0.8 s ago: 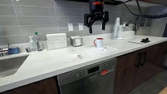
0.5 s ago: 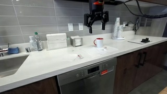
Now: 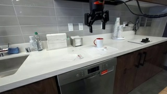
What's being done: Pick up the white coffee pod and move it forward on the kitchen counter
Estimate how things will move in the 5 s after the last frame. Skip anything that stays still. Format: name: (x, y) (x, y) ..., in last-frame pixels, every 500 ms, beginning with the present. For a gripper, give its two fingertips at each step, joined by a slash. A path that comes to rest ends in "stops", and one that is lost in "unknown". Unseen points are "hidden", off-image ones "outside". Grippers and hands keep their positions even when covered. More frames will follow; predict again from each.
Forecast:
gripper: (103, 29)/(92, 32) (108, 28)/(97, 32) (109, 32)/(100, 37) (109, 37)/(100, 43) (108, 40)/(101, 45) (109, 39)/(101, 44) (108, 40)/(102, 45) (105, 43)/(101, 47) (105, 46)/(102, 48) (104, 47)/(103, 48) (103, 47)/(103, 48)

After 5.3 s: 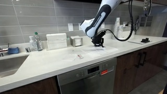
white coffee pod: (104, 48) (102, 42) (95, 37) (93, 37) (92, 38) (85, 38) (82, 42) (81, 46) (81, 47) stops
gripper: (103, 47)/(103, 47) (101, 41)/(101, 41) (93, 37)/(93, 37) (93, 38)/(93, 38) (91, 37)/(91, 37) (84, 37)/(84, 37) (81, 41)/(81, 41) (80, 45)/(80, 45) (79, 47)/(79, 47) (78, 43)/(77, 46) (76, 40)/(73, 46)

